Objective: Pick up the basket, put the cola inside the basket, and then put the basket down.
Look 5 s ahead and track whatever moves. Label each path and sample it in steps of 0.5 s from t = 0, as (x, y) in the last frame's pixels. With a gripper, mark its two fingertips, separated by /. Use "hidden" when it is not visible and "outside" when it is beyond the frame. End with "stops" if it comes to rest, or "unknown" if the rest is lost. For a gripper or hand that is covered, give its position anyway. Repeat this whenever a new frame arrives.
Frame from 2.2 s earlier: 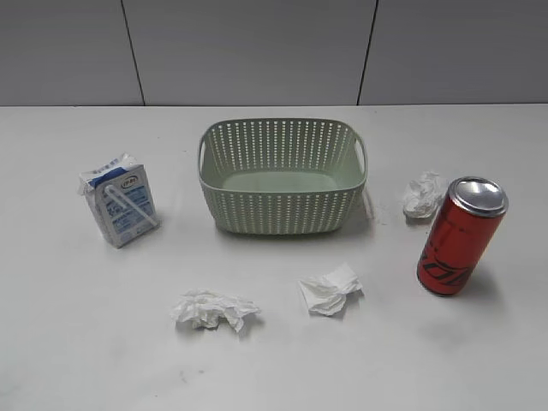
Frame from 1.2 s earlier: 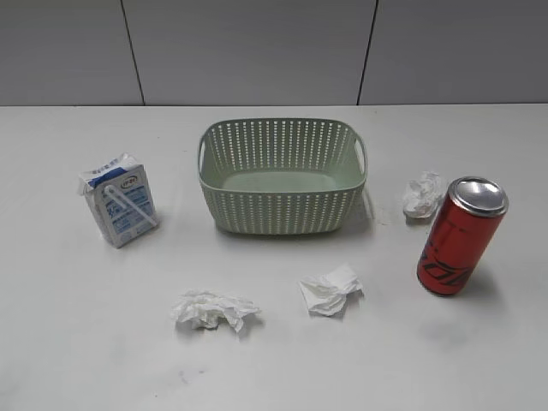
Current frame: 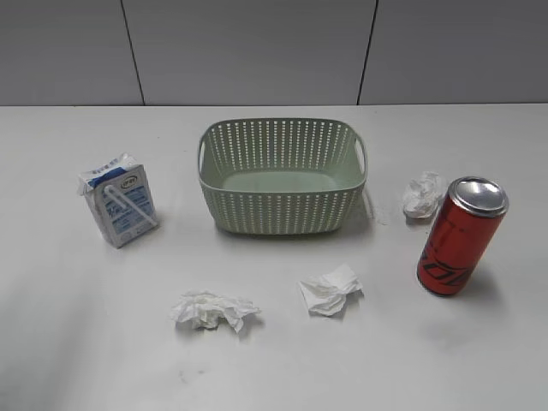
green plastic basket: (283, 176) (283, 176) (283, 176) (283, 176) (283, 176) (283, 176) (284, 175) (287, 175) (288, 144) (279, 167) (266, 233)
robot's left gripper: outside (37, 65)/(93, 68) (157, 111)/(207, 114) (182, 158)/(226, 162) (190, 168)/(232, 169) (192, 180)/(228, 181) (203, 180)/(219, 181) (213, 182)/(214, 182) (204, 150)/(204, 150) (170, 143)/(171, 143) (163, 231)/(163, 231)

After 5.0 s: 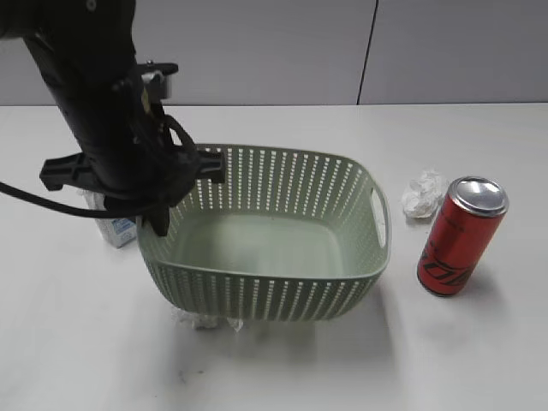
green plastic basket: (265, 232) (275, 240) (262, 227) (236, 210) (264, 213) (272, 216) (272, 219) (272, 218) (273, 213) (274, 208) (279, 200)
red cola can: (462, 236) (462, 236) (462, 236) (462, 236) (462, 236) (462, 236) (462, 236) (472, 217) (493, 181) (513, 144) (452, 66)
robot's left gripper: (160, 225)/(161, 225) (187, 240)/(188, 240) (165, 228)/(165, 228) (146, 216)/(146, 216) (170, 214)/(171, 214) (178, 228)/(178, 228) (178, 228)/(178, 227) (177, 227)/(178, 227) (179, 225)/(180, 225) (183, 214)/(183, 214) (188, 209)/(188, 209)
robot's right gripper: outside outside outside (450, 188)/(518, 186) (439, 188)/(506, 188) (437, 187)/(504, 189) (427, 224)/(490, 224) (430, 234)/(481, 234) (432, 231)/(482, 231) (494, 153)/outside (428, 7)/(479, 22)

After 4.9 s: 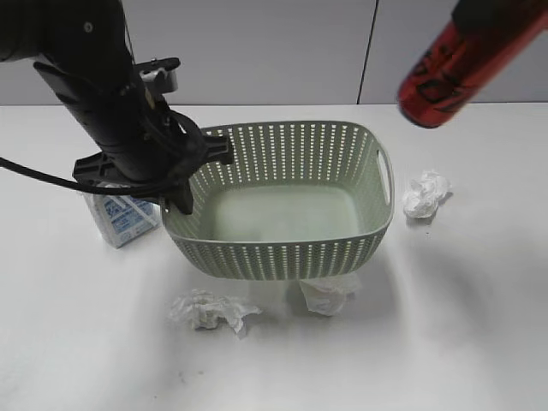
green plastic basket: (279, 200) (279, 200) (279, 200) (281, 202) (283, 203) (284, 205) (287, 176) (284, 183) (289, 189) stops
red cola can: (469, 60) (364, 96) (296, 170) (289, 191) (281, 212) (273, 232) (277, 201) (275, 203) (279, 208) (281, 203) (283, 203)
robot's left gripper: (188, 209)/(188, 209) (188, 209)/(189, 209) (188, 209)/(189, 209) (184, 214)/(185, 214) (185, 215)/(185, 215) (193, 214)/(193, 214) (199, 191)/(199, 191) (208, 187)/(208, 187) (214, 196)/(214, 196) (212, 188)/(230, 185) (191, 166)/(242, 160)
robot's right gripper: (453, 17)/(507, 26) (327, 64)/(374, 76) (263, 152)/(306, 156) (255, 152)/(303, 156) (293, 106)/(342, 99) outside outside outside outside stops

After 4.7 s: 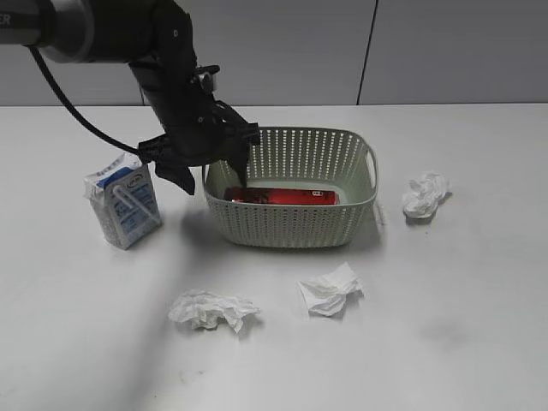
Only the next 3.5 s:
robot's left gripper: (199, 191)/(244, 184) (167, 124)/(220, 118) (48, 44)/(109, 56) outside outside outside stops

